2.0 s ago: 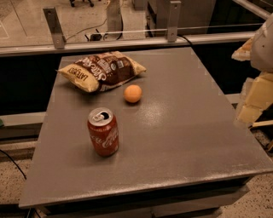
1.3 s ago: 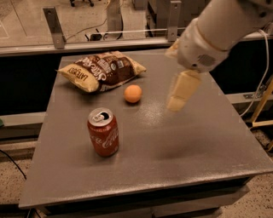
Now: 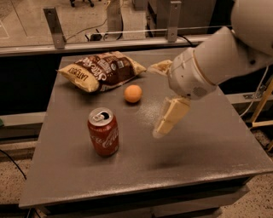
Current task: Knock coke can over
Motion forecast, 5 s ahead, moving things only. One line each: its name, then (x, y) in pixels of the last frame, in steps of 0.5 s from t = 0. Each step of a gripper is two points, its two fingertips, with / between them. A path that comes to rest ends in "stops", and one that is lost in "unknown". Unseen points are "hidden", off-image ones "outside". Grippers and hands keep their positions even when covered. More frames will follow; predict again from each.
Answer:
red coke can: (103, 132) (103, 132) (103, 132) (103, 132) (103, 132) (103, 132) (103, 132) (104, 132) (106, 132) (115, 128) (117, 119)
robot gripper: (157, 135)/(148, 69) (146, 144)/(142, 73) (135, 150)/(133, 77) (121, 156)/(116, 84) (111, 163)/(103, 91) (107, 168)/(97, 97) (102, 167)/(93, 101) (95, 157)/(91, 109) (94, 148)/(91, 116) (104, 143)/(102, 113) (105, 136)/(104, 107)

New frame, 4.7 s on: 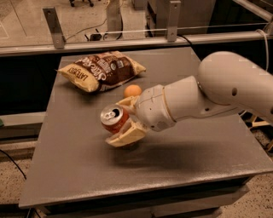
red coke can: (119, 126) (116, 115) (117, 110) (117, 101) (118, 94) (127, 102) (133, 115) (134, 128) (133, 132) (126, 126) (124, 125)
robot gripper: (107, 141)/(106, 112) (104, 134)/(103, 104) (106, 129)/(105, 99) (110, 118)/(108, 90) (115, 110)/(110, 83) (124, 121)/(120, 92) (131, 135)/(128, 105) (131, 149)/(129, 117) (131, 155)/(128, 120) (135, 163)/(130, 101) (145, 152)/(137, 87)

